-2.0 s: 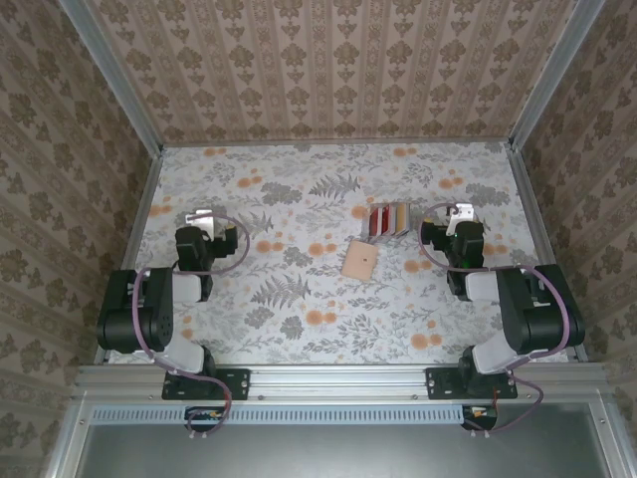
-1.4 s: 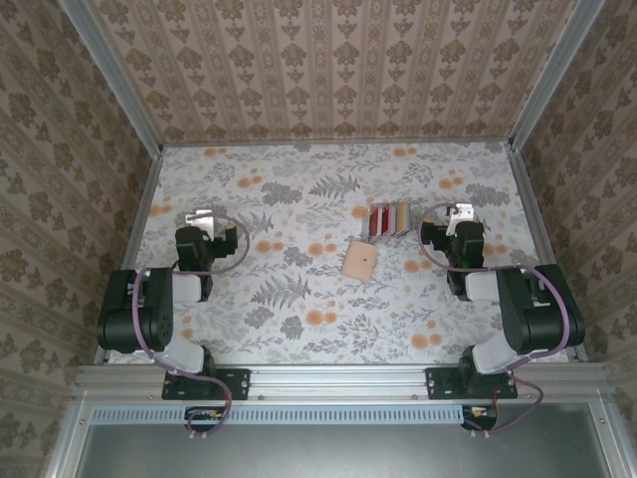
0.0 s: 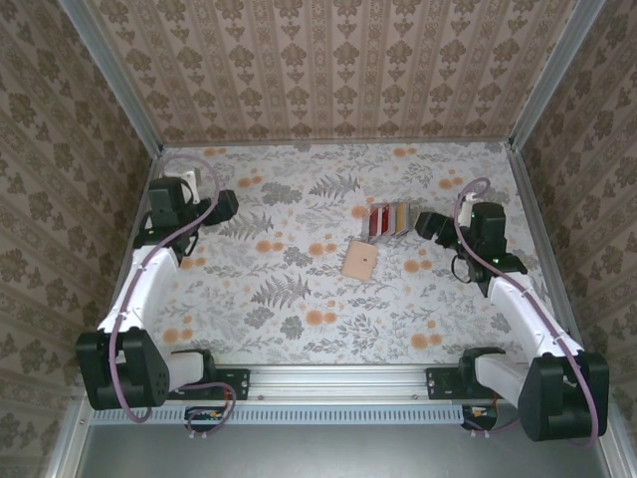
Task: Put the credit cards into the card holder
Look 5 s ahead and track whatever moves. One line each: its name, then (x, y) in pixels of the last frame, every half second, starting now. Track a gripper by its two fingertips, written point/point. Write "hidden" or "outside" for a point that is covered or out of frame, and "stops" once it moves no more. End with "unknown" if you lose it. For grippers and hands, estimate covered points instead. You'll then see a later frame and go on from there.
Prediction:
beige card holder wallet: (359, 260) (359, 260) (359, 260) (359, 260) (359, 262) (355, 266) (354, 272) (362, 276) (365, 279) stops
robot's left gripper: (197, 205)/(230, 197) (208, 241)/(240, 232) (201, 259)/(235, 250) (198, 260)/(232, 251) (197, 260)/(230, 250) (202, 258)/(234, 249) (276, 262)/(301, 259) (328, 261)/(353, 262) (338, 268)/(358, 267) (343, 268)/(357, 267) (351, 264)/(355, 264)
robot's right gripper: (420, 217)/(446, 224) (382, 269)/(403, 270) (364, 262)/(379, 257) (357, 262)/(370, 255) (364, 262)/(367, 260) (358, 264)/(359, 263) (372, 263)/(373, 263) (376, 260)/(377, 260) (377, 259)/(377, 259) (388, 264)/(389, 264) (393, 274)/(394, 274)

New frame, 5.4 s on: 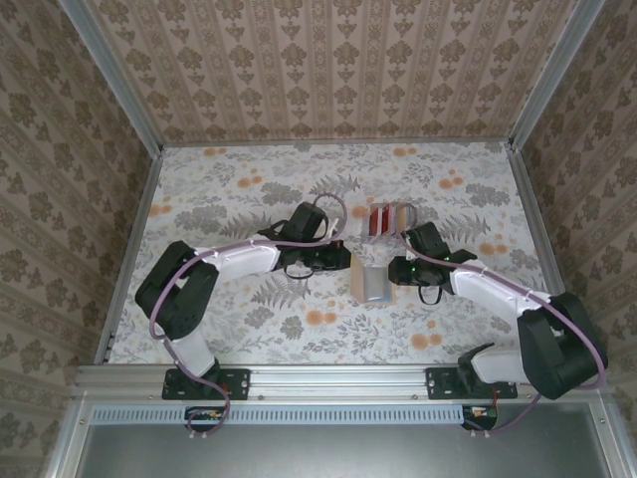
beige card holder wallet: (371, 282) (361, 293) (354, 291) (356, 289) (352, 289) (354, 291) (354, 293) (356, 294) (356, 294) (353, 296) (352, 296)
robot's left gripper: (350, 264)/(351, 264) (331, 281)/(331, 281) (321, 279)/(321, 279) (322, 281)/(322, 281) (320, 281)/(320, 281) (320, 284)/(320, 284) stops
robot's right gripper: (392, 272)/(399, 273) (379, 267)/(392, 269) (364, 297)/(376, 298) (363, 298)/(376, 300) (366, 286)/(379, 287) (364, 289)/(377, 291) (351, 287)/(364, 288) (343, 282)/(357, 282) (341, 288)/(359, 285) (336, 298)/(356, 291) (346, 294)/(357, 291)

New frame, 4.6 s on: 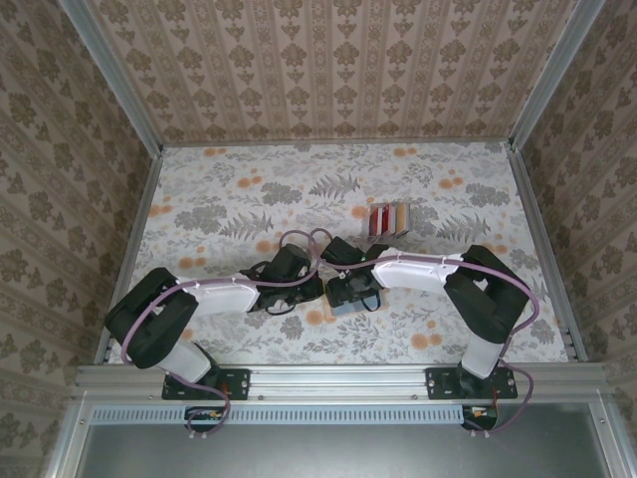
beige card holder wallet: (352, 297) (351, 296) (351, 291) (351, 289) (351, 285) (348, 283) (334, 290) stops
robot's left gripper: (321, 289)/(321, 289) (319, 290)/(319, 290) (315, 272)/(319, 270) (300, 294)/(316, 287) (324, 289)/(326, 288) (329, 273)/(330, 273) (317, 280)/(322, 279) (320, 284)/(326, 284) (316, 287)/(326, 286) (319, 290)/(323, 290) (313, 289)/(314, 289)
robot's right gripper: (336, 298)/(356, 291) (348, 293)/(356, 291) (347, 288)/(352, 289) (350, 285)/(351, 286) (349, 284)/(350, 284) (344, 278)/(354, 281) (333, 287)/(346, 289) (330, 289)/(339, 292) (330, 290)/(339, 292) (330, 290)/(339, 292) (343, 282)/(354, 285)

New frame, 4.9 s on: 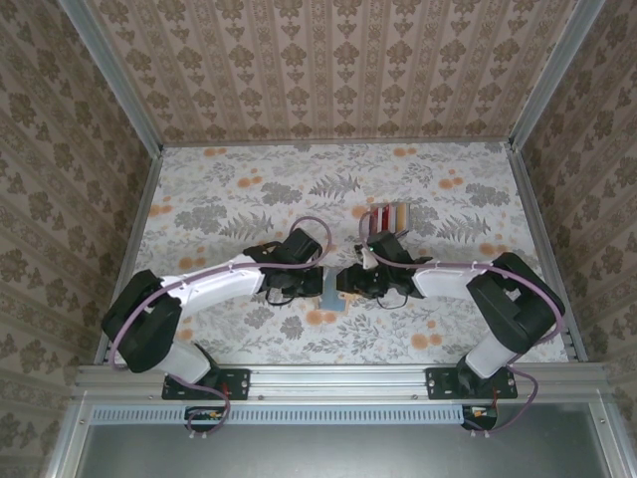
beige card holder wallet: (331, 290) (327, 291) (323, 291) stops
robot's left gripper: (317, 289)/(318, 289) (304, 292)/(305, 292) (297, 296)/(299, 296) (283, 302)/(289, 301) (270, 304)/(282, 302) (269, 288)/(283, 285) (280, 279)/(294, 276) (288, 280)/(302, 278) (292, 277)/(306, 275) stops
robot's right gripper: (336, 286)/(346, 289) (345, 278)/(355, 280) (322, 294)/(330, 295) (326, 293)/(334, 293) (329, 292)/(338, 292) (337, 274)/(348, 275) (406, 216)/(421, 223) (399, 217)/(411, 223) (391, 212)/(403, 218) stops

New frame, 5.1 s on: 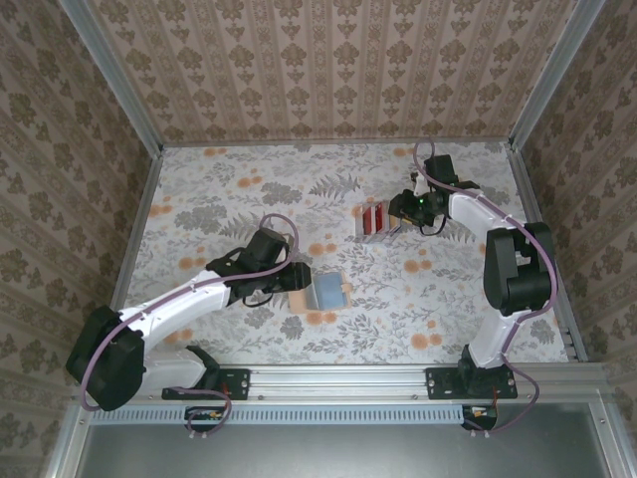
black credit card: (397, 217) (397, 216) (398, 215) (400, 211) (392, 227) (371, 276) (364, 320) (346, 293) (330, 264) (340, 244) (344, 245)
robot's left gripper: (293, 279)/(308, 277) (293, 279)/(308, 277) (293, 279)/(308, 277) (293, 279)/(307, 277) (293, 263)/(307, 262) (301, 259)/(313, 258) (294, 280)/(303, 280) (284, 298)/(292, 297) (295, 309)/(305, 307) (320, 302)/(330, 301) (320, 282)/(330, 280)
robot's right gripper: (389, 213)/(399, 217) (391, 212)/(399, 216) (396, 213)/(398, 214) (401, 210)/(402, 210) (411, 209)/(412, 209) (376, 290)/(376, 290) (370, 315)/(370, 316) (353, 283)/(354, 283) (333, 262)/(333, 262) (348, 234)/(349, 234) (361, 245)/(362, 245)

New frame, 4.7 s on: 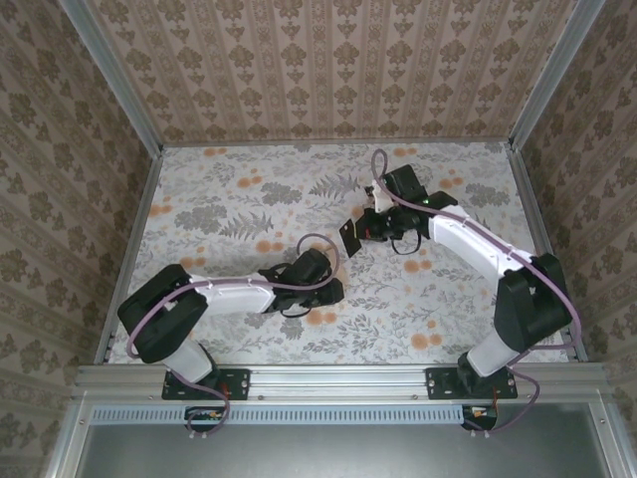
black credit card: (350, 238) (340, 250) (324, 270) (320, 274) (320, 273) (319, 271) (317, 271) (314, 273) (312, 266) stops
robot's left gripper: (329, 294)/(339, 293) (297, 273)/(308, 270) (274, 289)/(284, 284) (282, 294)/(292, 291) stops
robot's right gripper: (356, 234)/(357, 234) (351, 247)/(351, 247) (324, 268)/(324, 268) (328, 267)/(329, 267) (325, 270)/(326, 270) (325, 264)/(326, 264) (324, 270)/(325, 270) (320, 268)/(320, 268) (318, 261)/(318, 261) stops

